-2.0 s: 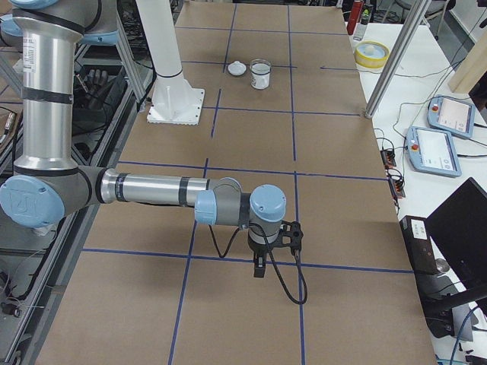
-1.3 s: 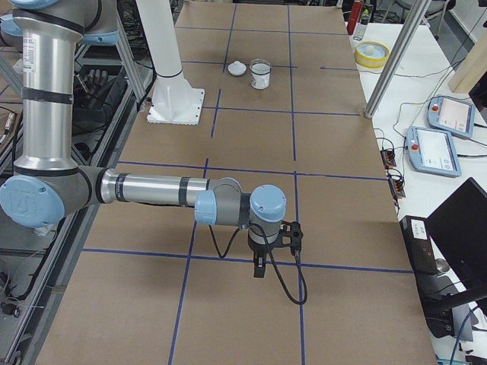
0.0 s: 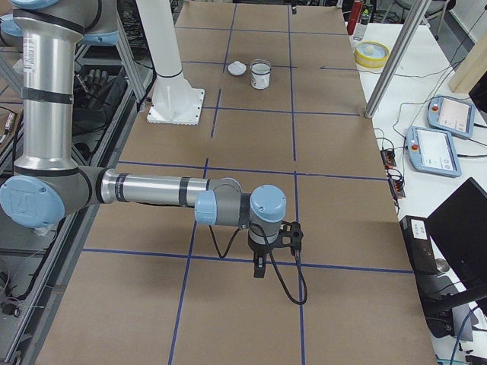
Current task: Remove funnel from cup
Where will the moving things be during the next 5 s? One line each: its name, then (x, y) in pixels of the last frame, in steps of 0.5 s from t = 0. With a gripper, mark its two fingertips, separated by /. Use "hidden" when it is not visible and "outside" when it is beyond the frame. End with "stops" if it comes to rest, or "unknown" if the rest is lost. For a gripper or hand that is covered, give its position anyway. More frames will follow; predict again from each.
clear funnel: (260, 68) (260, 68) (260, 68) (260, 68) (260, 66) (260, 62) (262, 57) (285, 39) (296, 51) (308, 62) (317, 71)
robot's left gripper: (292, 14)/(292, 18) (284, 40)/(288, 46) (268, 62)/(271, 71) (262, 69)/(264, 77) (260, 72)/(261, 76) (259, 73)/(259, 74) (265, 53)/(265, 54) (290, 38)/(290, 38) (320, 47)/(320, 46) (325, 61)/(326, 61) (321, 67)/(322, 67)

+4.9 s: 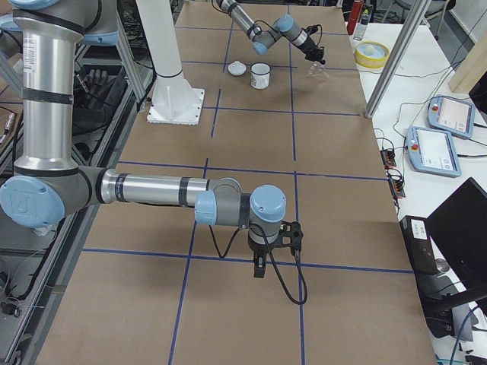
white lid with knob: (237, 68) (237, 68) (237, 68) (237, 68) (237, 68) (237, 68) (237, 68) (237, 68) (237, 68) (238, 65) (240, 58)
robot's left gripper: (321, 67)/(322, 67) (317, 68)/(324, 66) (309, 59)/(318, 57) (289, 40)/(294, 44) (260, 36)/(261, 42) (239, 51)/(239, 58) (235, 59)/(235, 68) (235, 62)/(235, 70) stops

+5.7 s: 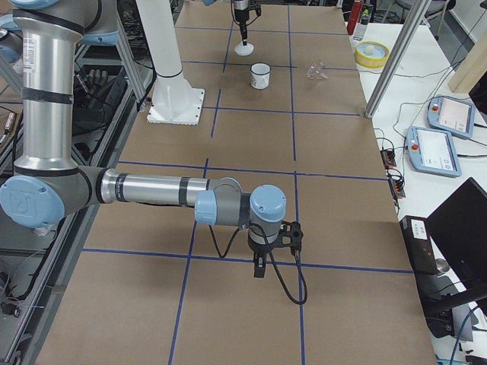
white lid with knob: (243, 49) (250, 54) (256, 60) (259, 63) stops
robot's left gripper: (243, 46)/(244, 48) (251, 47)/(252, 49) (256, 57)/(257, 60) (258, 60)/(259, 64) (259, 61)/(260, 64) (259, 62)/(261, 65) (260, 63)/(261, 66) (261, 64)/(262, 68) (260, 63)/(262, 68) (268, 48)/(270, 55) (283, 12)/(281, 19)

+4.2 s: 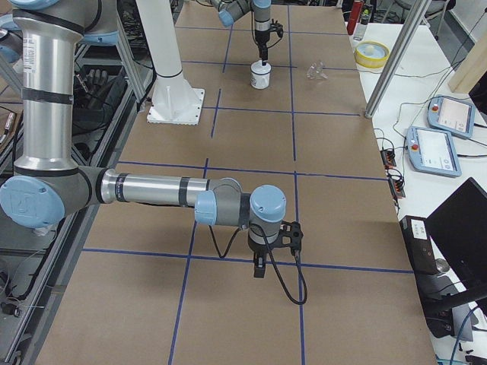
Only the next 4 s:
robot's left gripper: (261, 60)/(263, 67) (275, 34)/(275, 41) outside/(281, 6) outside outside stops

